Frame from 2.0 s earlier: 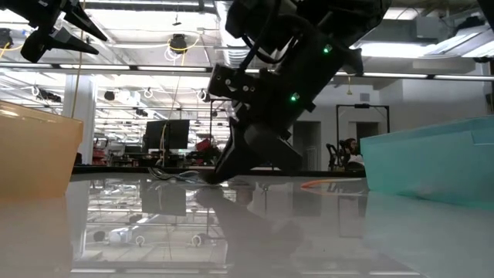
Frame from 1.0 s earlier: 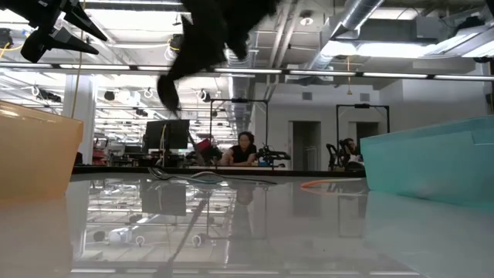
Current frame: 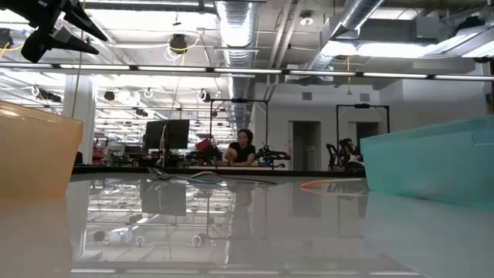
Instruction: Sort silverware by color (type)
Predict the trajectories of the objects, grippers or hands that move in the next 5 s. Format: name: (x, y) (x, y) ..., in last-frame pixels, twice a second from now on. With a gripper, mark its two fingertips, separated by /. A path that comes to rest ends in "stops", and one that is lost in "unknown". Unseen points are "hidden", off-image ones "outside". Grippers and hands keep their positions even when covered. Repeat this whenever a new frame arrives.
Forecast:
robot's right gripper: outside outside outside outside outside outside outside outside (355, 53)/(354, 60) (289, 114)/(287, 114) (329, 179)/(325, 177)

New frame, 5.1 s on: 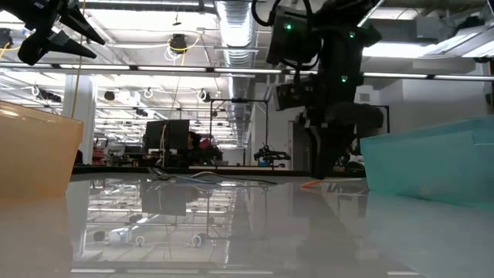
blue-handled fork: (183, 178) (183, 178) (183, 178) (183, 178) (183, 178) (183, 178) (183, 178) (184, 177) (175, 168) (140, 134) (109, 30)
orange-handled utensil: (343, 181) (328, 181) (314, 180) (303, 180) stops
silver spoon: (231, 178) (231, 178) (231, 178) (231, 178) (231, 178) (231, 178) (247, 178) stops
robot's right gripper: (322, 181)/(318, 178) (312, 181)/(308, 179) (278, 185)/(276, 182) (205, 126)/(209, 127) (195, 111)/(201, 115) (175, 146)/(189, 147) (175, 192)/(190, 189) (187, 197)/(188, 197) (178, 176)/(179, 176) (136, 132)/(137, 132) outside

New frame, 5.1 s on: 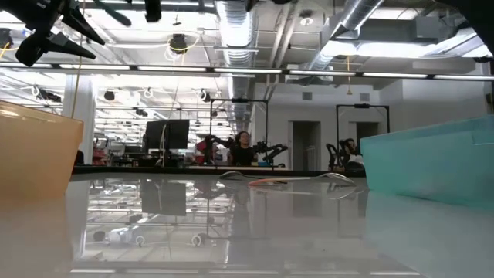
blue-handled fork: (103, 6) hidden hidden hidden (6, 86) hidden hidden hidden hidden hidden hidden
robot's right gripper: outside outside outside outside outside outside outside outside (9, 4)/(22, 16) (204, 95)/(209, 96) (311, 153)/(309, 149)

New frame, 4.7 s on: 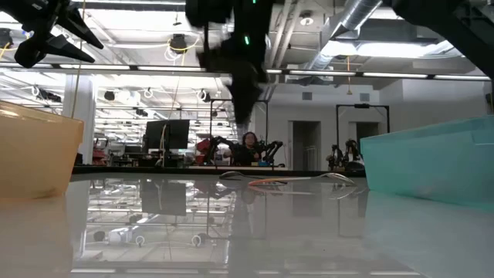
orange-handled utensil: (303, 180) (303, 180) (303, 180) (303, 180) (303, 179) (287, 158) (312, 89) (400, 74) hidden hidden hidden
robot's right gripper: (240, 124)/(243, 123) (327, 173)/(324, 168) (298, 154)/(293, 153) (300, 193)/(294, 188) (304, 192)/(303, 191) (282, 166)/(282, 166) (288, 92)/(288, 93) (400, 58)/(400, 58) outside (491, 177)/(491, 177) (490, 184)/(484, 182)

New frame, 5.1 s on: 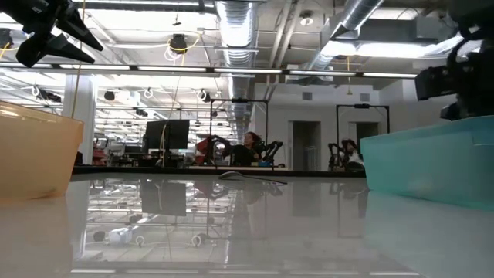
silver spoon: (250, 178) (250, 178) (250, 178) (250, 178) (250, 178) (249, 177) (252, 146) (257, 101) hidden hidden hidden
robot's right gripper: (488, 181)/(481, 180) (423, 98)/(416, 104) (277, 41)/(280, 47) (243, 149)/(254, 146) (238, 186)/(247, 184) (243, 192)/(243, 192) (234, 153)/(234, 153) (257, 69)/(258, 70) outside outside outside

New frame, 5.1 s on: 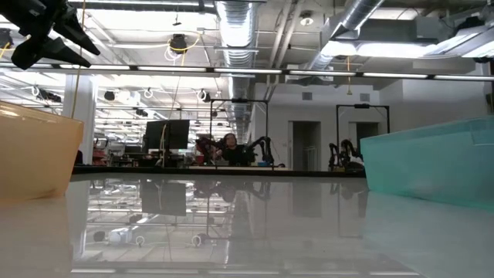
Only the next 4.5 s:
robot's left gripper: (92, 66)/(100, 56) (93, 65)/(101, 55) (92, 66)/(100, 54) (104, 50)/(110, 39) (102, 55)/(107, 44) (112, 53)/(112, 39) (117, 43)/(107, 27) (110, 42)/(95, 24) (114, 55)/(100, 38) (113, 55)/(100, 38)
robot's right gripper: outside outside outside outside outside outside/(355, 8) (391, 8)/(374, 28) (385, 29)/(370, 47) (375, 61)/(363, 75) (388, 117)/(379, 130)

